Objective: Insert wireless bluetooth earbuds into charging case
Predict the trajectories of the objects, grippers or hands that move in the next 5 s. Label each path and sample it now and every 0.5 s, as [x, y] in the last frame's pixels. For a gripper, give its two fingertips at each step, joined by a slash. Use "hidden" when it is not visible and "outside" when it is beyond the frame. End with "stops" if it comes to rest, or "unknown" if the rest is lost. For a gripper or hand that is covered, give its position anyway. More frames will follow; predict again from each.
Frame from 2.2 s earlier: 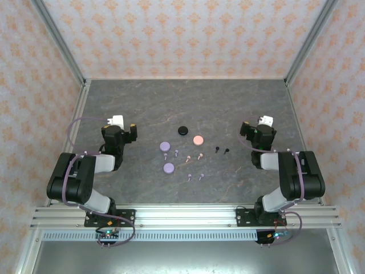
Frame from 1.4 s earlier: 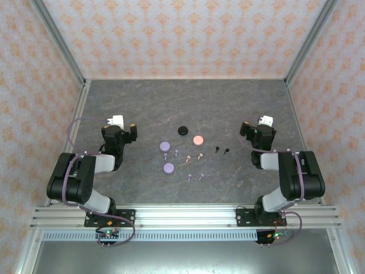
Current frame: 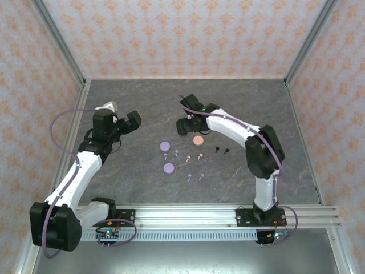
black charging case: [183, 131] [183, 131] [183, 131] [183, 131] hidden [189, 116] [186, 118] stops
robot's left gripper: [118, 122]/[136, 115] [117, 124]/[136, 116] [118, 125]/[136, 118] [118, 125]/[136, 118] [125, 118]/[142, 113] [148, 107]/[161, 109] [171, 117]/[181, 120] [179, 118]/[186, 120] [182, 117]/[186, 118] stops
robot's right gripper: [182, 132]/[197, 126] [177, 133]/[190, 128] [178, 134]/[188, 130] [179, 135]/[187, 131] [183, 124]/[191, 119] [186, 122]/[192, 112] [184, 125]/[188, 114] stops

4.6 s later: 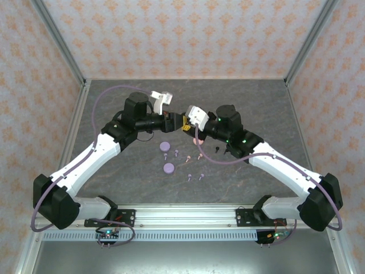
black charging case: [186, 118] [184, 118] [183, 119] [183, 123] [184, 125] [184, 125] [182, 125] stops
robot's left gripper: [182, 118]/[187, 119] [183, 120]/[186, 121] [181, 120]/[183, 121] [180, 124]/[182, 126] [182, 127]/[183, 129] [183, 128]/[184, 131] [180, 130]/[181, 133] [176, 126]/[177, 129] stops
robot's right gripper: [183, 126]/[186, 114] [182, 126]/[187, 114] [184, 133]/[192, 112] [194, 140]/[203, 122] [190, 129]/[199, 114] [188, 122]/[197, 108] [209, 110]/[222, 103] [217, 127]/[230, 126] [216, 141]/[223, 142] [213, 146]/[219, 147] [215, 148]/[220, 148]

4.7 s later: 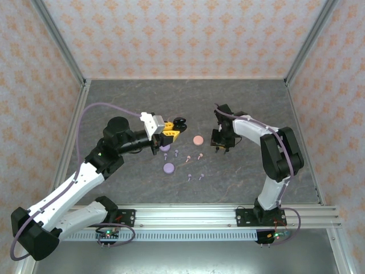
black charging case: [180, 124] [180, 124] [180, 123] [180, 123] [182, 125] [185, 124] stops
robot's left gripper: [177, 128]/[178, 131] [176, 128]/[178, 131] [176, 128]/[178, 130] [178, 127]/[180, 129] [180, 126]/[181, 129] [184, 126]/[185, 129] [185, 128]/[187, 130] stops
robot's right gripper: [213, 146]/[219, 147] [215, 149]/[219, 149] [215, 149]/[218, 149] [214, 139]/[216, 139] [210, 121]/[213, 120] [201, 116]/[203, 114] [188, 118]/[190, 116] [188, 121]/[190, 118] [188, 122]/[189, 119] [186, 124]/[187, 122] [182, 125]/[187, 118]

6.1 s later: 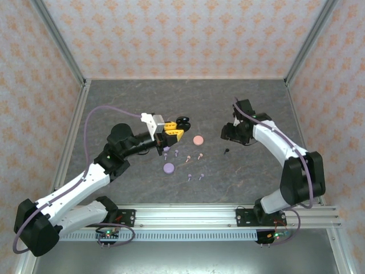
black earbud: [226, 151] [226, 151] [227, 151] [226, 149] [225, 142] hidden hidden hidden hidden hidden hidden
robot's right gripper: [223, 138]/[233, 139] [224, 148]/[231, 149] [224, 151]/[229, 151] [225, 151]/[228, 151] [220, 131]/[223, 130] [201, 114]/[204, 113] [189, 118]/[192, 115] [187, 121]/[189, 119] [185, 123]/[188, 121] [184, 124]/[189, 120] [192, 112]/[204, 103]

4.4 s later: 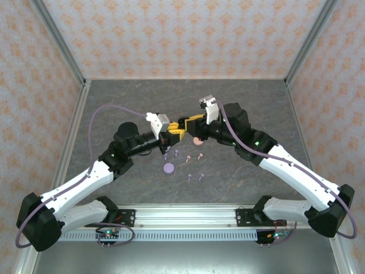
black charging case: [185, 124] [184, 123] [184, 123] [183, 124] [183, 125] [184, 123] [176, 123] [167, 123] [165, 127] stops
robot's left gripper: [183, 127]/[184, 129] [183, 126]/[184, 129] [182, 127]/[184, 129] [183, 128]/[184, 130] [184, 128]/[185, 130] [184, 125]/[186, 127] [167, 116]/[169, 117] [165, 123]/[167, 123] [165, 128]/[168, 128] [159, 129]/[166, 129] [146, 108]/[157, 110]
robot's right gripper: [185, 124]/[189, 121] [188, 114]/[199, 106] [186, 125]/[192, 117] [181, 129]/[184, 121] [186, 130]/[189, 119] [202, 118]/[214, 112] [225, 119]/[245, 122] [232, 118]/[252, 122] [232, 121]/[253, 124] [227, 123]/[248, 124] [206, 135]/[221, 126]

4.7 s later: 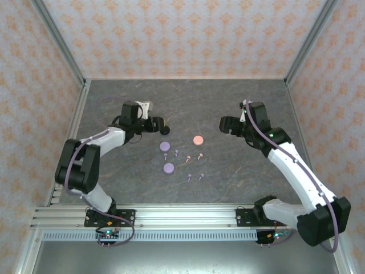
pink charging case: [198, 140] [198, 140] [198, 140] [198, 141] [198, 142] [198, 142] [198, 142] [198, 142] hidden [195, 119] [195, 120]
robot's left gripper: [156, 121]/[164, 121] [138, 109]/[150, 111] [130, 118]/[144, 119] [130, 118]/[144, 120] [130, 119]/[145, 120] [130, 119]/[145, 121] [131, 119]/[145, 121] [131, 119]/[145, 121] [136, 117]/[149, 118] [167, 109]/[176, 113] [187, 118]/[193, 122]
robot's right gripper: [222, 125]/[240, 124] [194, 142]/[205, 130] [186, 145]/[194, 134] [190, 148]/[197, 137] [192, 149]/[198, 139] [193, 149]/[198, 140] [193, 149]/[199, 140] [195, 149]/[199, 142] [198, 134]/[203, 126] [194, 126]/[198, 115] [193, 125]/[196, 114]

